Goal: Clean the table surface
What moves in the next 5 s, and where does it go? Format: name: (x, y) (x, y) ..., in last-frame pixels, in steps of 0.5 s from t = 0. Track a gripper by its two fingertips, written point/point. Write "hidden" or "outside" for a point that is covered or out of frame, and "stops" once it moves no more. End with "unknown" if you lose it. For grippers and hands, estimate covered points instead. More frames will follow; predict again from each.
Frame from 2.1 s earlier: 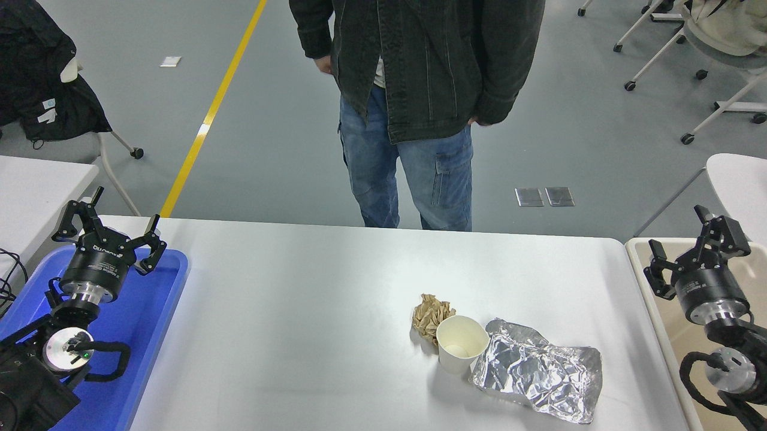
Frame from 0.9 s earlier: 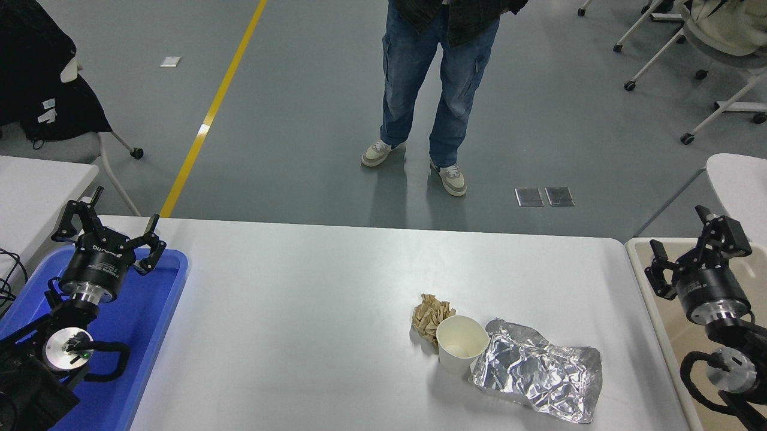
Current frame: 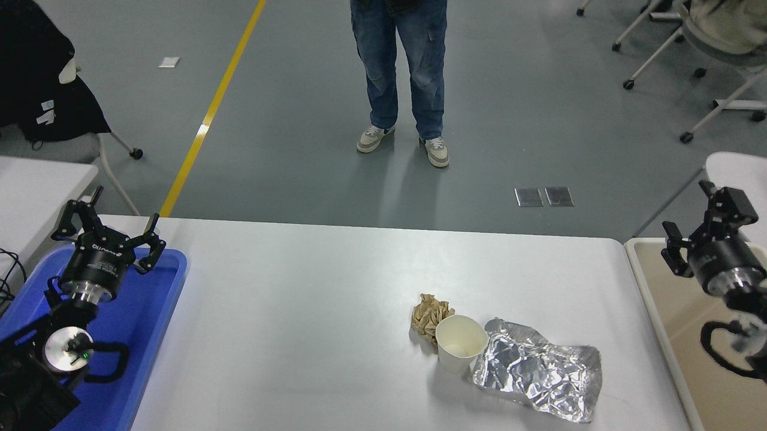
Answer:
white paper cup: (461, 344) (461, 344) (461, 344) (461, 344) (461, 344) (461, 344) (461, 344) (461, 344) (461, 343) (457, 340) (461, 324)
robot's right gripper: (702, 177)/(669, 215) (699, 107)/(684, 153) (611, 124)/(640, 149) (517, 213)/(553, 203) (471, 267)/(501, 239) (448, 304)/(474, 271) (438, 325)/(463, 293) (441, 339)/(465, 311) (456, 331)/(460, 327) (458, 331)/(458, 331) (461, 316)/(461, 316)

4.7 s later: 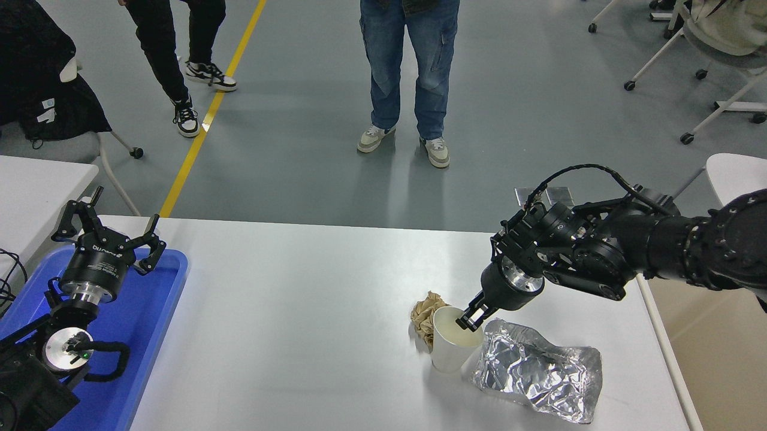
white paper cup: (457, 338) (464, 314) (499, 272) (535, 236) (610, 215) (707, 235) hidden hidden (752, 336) (738, 335) hidden
robot's right gripper: (459, 329)/(459, 329) (468, 304)/(468, 304) (505, 259)/(505, 259) (531, 231)/(531, 231) (622, 204)/(622, 204) (746, 231)/(746, 231) outside outside outside (743, 333)/outside (741, 310)/outside

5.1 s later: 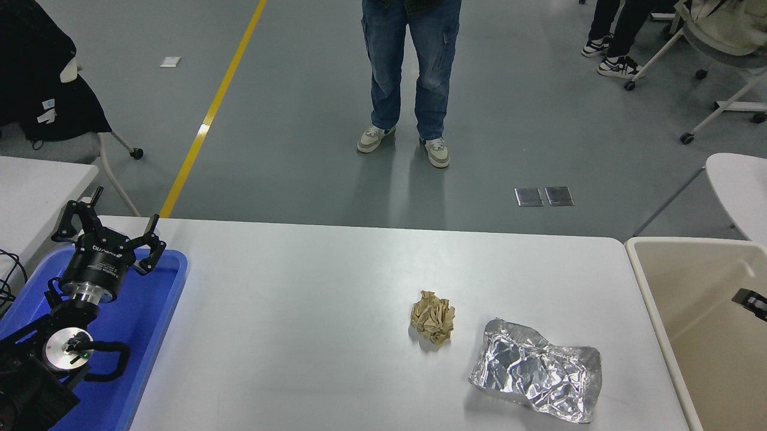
robot's right gripper: (742, 296)/outside (756, 175)/outside (766, 56)/(763, 108) (739, 51)/(719, 105) (673, 64)/(644, 115) (658, 96)/(625, 141) (655, 139)/(623, 179) (645, 169)/(614, 206) (657, 167)/(627, 204) (667, 151)/(649, 192) (588, 162)/(614, 187)

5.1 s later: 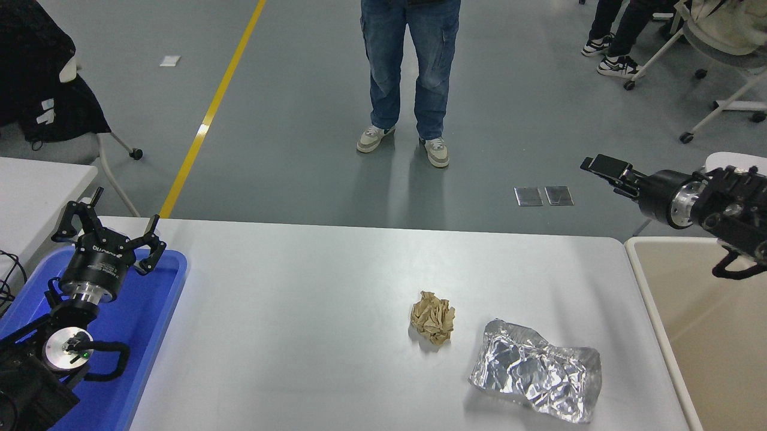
crinkled aluminum foil sheet: (537, 371) (537, 371) (537, 371) (537, 371) (537, 371) (538, 371) (545, 368) (552, 360) (574, 325) (589, 294) (602, 256)
robot's right gripper: (578, 164)/(610, 183) (539, 200)/(578, 191) (523, 256)/(551, 227) (517, 312)/(536, 277) (529, 354)/(547, 319) (535, 346)/(535, 345) (540, 346)/(540, 346) (545, 336)/(545, 336) (571, 304)/(571, 304) (589, 263)/(589, 263) (609, 238)/(609, 238)

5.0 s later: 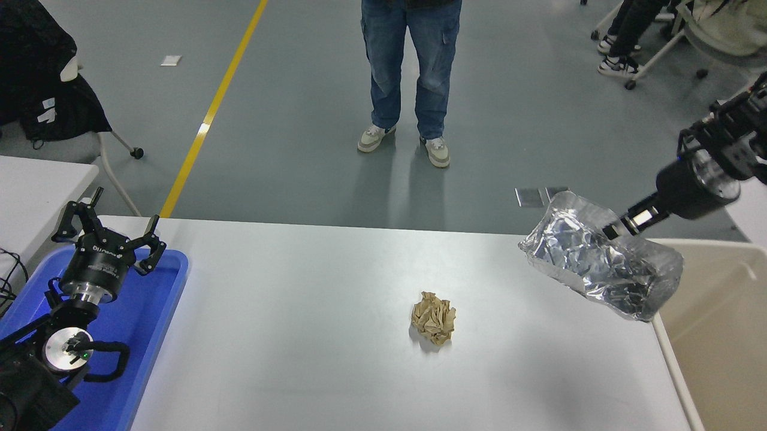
crinkled aluminum foil sheet: (600, 256) (658, 252) (709, 235) (749, 231) (764, 265) (754, 303) (740, 319) (733, 328) hidden hidden hidden
robot's right gripper: (608, 238)/(608, 238) (675, 242)/(675, 242) (726, 233)/(726, 233) outside outside outside outside (763, 335)/outside outside outside outside

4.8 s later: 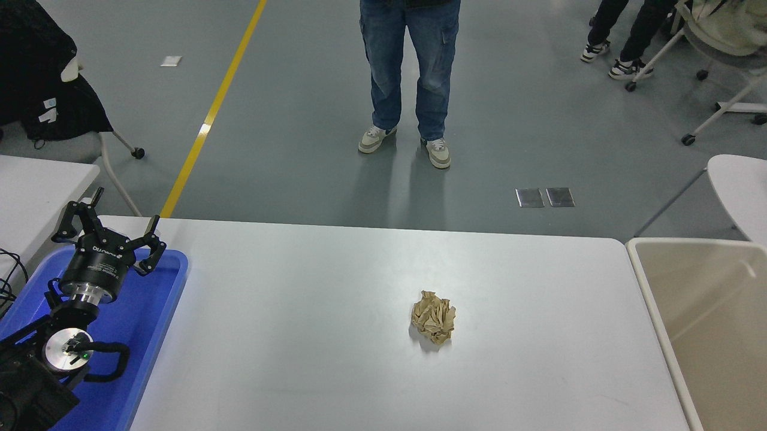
robot's right gripper: outside outside/(750, 84) outside/(751, 76) (728, 142)/(681, 179) (657, 184)/(623, 220) (610, 159)/(589, 201) (604, 121)/(593, 166) (501, 154)/(533, 172) (418, 233)/(455, 215) (424, 286)/(458, 260) (408, 302)/(443, 281)

